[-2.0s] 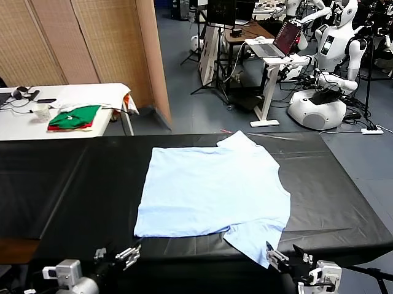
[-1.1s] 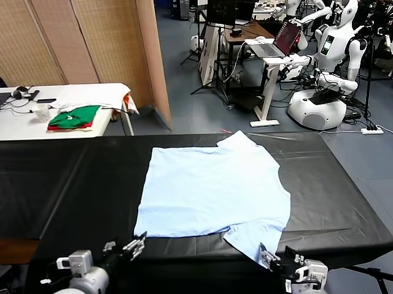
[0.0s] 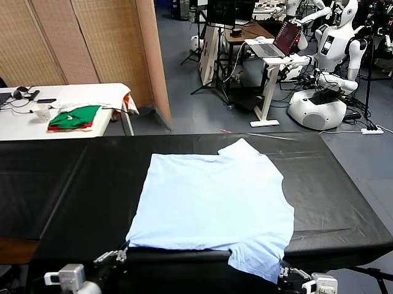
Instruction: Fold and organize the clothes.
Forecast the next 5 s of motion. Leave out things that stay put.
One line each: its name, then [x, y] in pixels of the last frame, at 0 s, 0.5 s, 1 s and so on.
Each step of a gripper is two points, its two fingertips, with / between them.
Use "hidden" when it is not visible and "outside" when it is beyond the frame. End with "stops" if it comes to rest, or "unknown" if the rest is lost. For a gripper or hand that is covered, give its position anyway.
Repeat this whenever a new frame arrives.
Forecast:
light blue t-shirt: [216, 204] [214, 205] [212, 195] [213, 189] [213, 187] [213, 187] [213, 187] [213, 187] [212, 189] [211, 191] [210, 193]
robot's left gripper: [127, 242]/[130, 242] [127, 234]/[129, 234] [130, 213]/[132, 213] [140, 205]/[142, 205] [139, 197]/[141, 197] [138, 199]/[144, 199] [124, 210]/[149, 210] [129, 221]/[149, 221] [137, 223]/[139, 223] [131, 226]/[133, 226] [117, 234]/[120, 234]
robot's right gripper: [280, 253]/[277, 253] [275, 219]/[273, 219] [276, 204]/[274, 204] [273, 193]/[271, 193] [270, 189]/[268, 189] [279, 197]/[261, 197] [294, 213]/[269, 214] [293, 218]/[276, 219] [288, 220]/[284, 220] [288, 224]/[286, 224] [285, 230]/[283, 230]

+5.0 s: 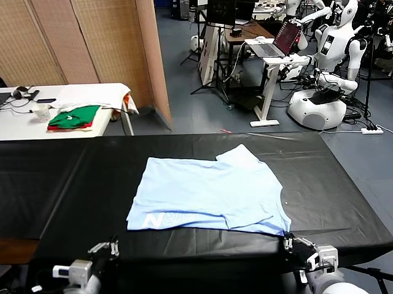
light blue t-shirt: [210, 193] [210, 193] [210, 193] [207, 196] [201, 202] [196, 207] stops
robot's left gripper: [117, 234]/[120, 234] [118, 234]/[130, 234] [117, 225]/[141, 224] [130, 228]/[132, 228] [113, 235]/[116, 235] [105, 246]/[108, 246] [87, 245]/[118, 245] [109, 205]/[134, 204] [120, 173]/[141, 173] [126, 163]/[146, 163] [124, 169]/[144, 169]
robot's right gripper: [285, 230]/[283, 230] [285, 230]/[282, 230] [285, 230]/[283, 230] [284, 231]/[281, 231] [281, 238]/[278, 238] [279, 240]/[271, 241] [287, 224]/[260, 230] [278, 181]/[254, 184] [266, 162]/[245, 165] [258, 156]/[239, 159] [256, 159]/[237, 162]

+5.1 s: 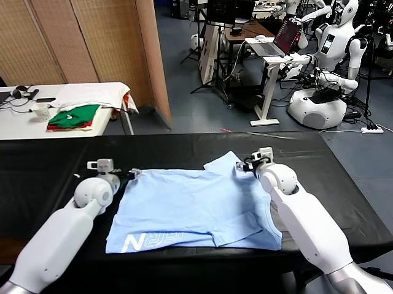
light blue t-shirt: [195, 208] [195, 208] [195, 208] [195, 208] [194, 211] [193, 217] [193, 220] [191, 222] stops
robot's left gripper: [125, 170]/[143, 170] [133, 172]/[137, 172] [134, 172]/[136, 172] [131, 171]/[133, 171] [127, 179]/[129, 179] [126, 195]/[128, 196] [123, 207]/[125, 208] [121, 213]/[124, 214] [114, 217]/[125, 219] [105, 204]/[130, 208] [114, 197]/[137, 197]
robot's right gripper: [255, 159]/[237, 162] [244, 164]/[240, 164] [244, 158]/[242, 159] [250, 157]/[248, 157] [255, 167]/[253, 168] [262, 199]/[260, 200] [261, 209]/[259, 209] [259, 210]/[257, 210] [268, 210]/[252, 214] [277, 194]/[253, 197] [276, 187]/[253, 187]

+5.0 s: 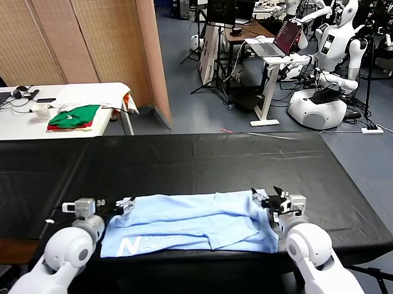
light blue t-shirt: [190, 223] [190, 223] [192, 219] [192, 217] [191, 215] [191, 215] [191, 215] [187, 215] [176, 214] [166, 213] [178, 214]
robot's left gripper: [114, 197]/[137, 197] [114, 203]/[134, 203] [125, 203]/[127, 203] [124, 189]/[129, 189] [107, 191]/[131, 192] [103, 208]/[127, 207] [108, 213]/[128, 212] [121, 214]/[124, 213] [89, 198]/[93, 200] [107, 200]/[111, 201] [172, 202]/[175, 202]
robot's right gripper: [276, 187]/[253, 187] [274, 191]/[254, 191] [269, 190]/[267, 190] [272, 185]/[260, 185] [289, 183]/[265, 183] [291, 184]/[267, 184] [288, 183]/[263, 183] [286, 182]/[262, 182] [288, 184]/[264, 183] [299, 193]/[273, 191] [311, 205]/[284, 202]

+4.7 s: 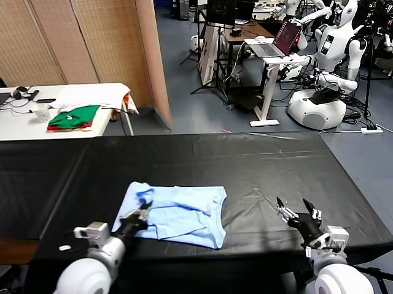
light blue t-shirt: [173, 214] [182, 214] [185, 215] [185, 215] [185, 215] [186, 215] [186, 213] [187, 212] [191, 209] stops
robot's left gripper: [138, 202]/[141, 202] [183, 202]/[186, 203] [199, 203]/[202, 203] [205, 205]/[208, 206] [208, 206]/[217, 206] [194, 188]/[216, 191] [147, 176]/[172, 181] [133, 184]/[158, 188] [131, 187]/[156, 191] [130, 190]/[155, 193] [130, 192]/[155, 196]
robot's right gripper: [306, 199]/[279, 197] [310, 207]/[283, 203] [310, 208]/[283, 205] [310, 208]/[284, 205] [301, 208]/[275, 207] [264, 205]/[240, 211] [225, 202]/[204, 215] [222, 195]/[201, 207] [230, 188]/[209, 197] [227, 189]/[206, 197] [221, 182]/[200, 193]

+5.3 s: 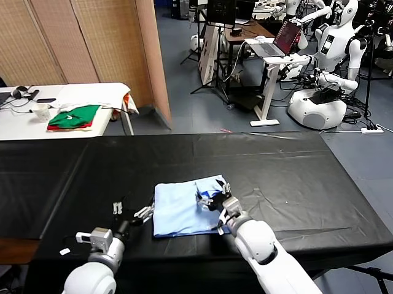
light blue t-shirt: [193, 208] [193, 208] [193, 208] [193, 208] [193, 208] [193, 208] [176, 209] [146, 207] [96, 195] [96, 193] [126, 202]
robot's left gripper: [130, 193]/[155, 197] [130, 194]/[155, 198] [131, 195]/[156, 198] [136, 202]/[159, 201] [145, 206]/[165, 200] [149, 209]/[168, 202] [159, 207]/[161, 206] [128, 202]/[131, 202] [75, 177]/[78, 178] [85, 178]/[88, 178] [155, 189]/[158, 189]
robot's right gripper: [217, 179]/[197, 191] [226, 177]/[207, 189] [249, 164]/[228, 173] [263, 172]/[240, 179] [270, 178]/[246, 185] [268, 179]/[244, 185] [267, 179]/[243, 184] [273, 183]/[248, 188] [272, 188]/[248, 192] [270, 193]/[245, 197] [265, 194]/[241, 197]

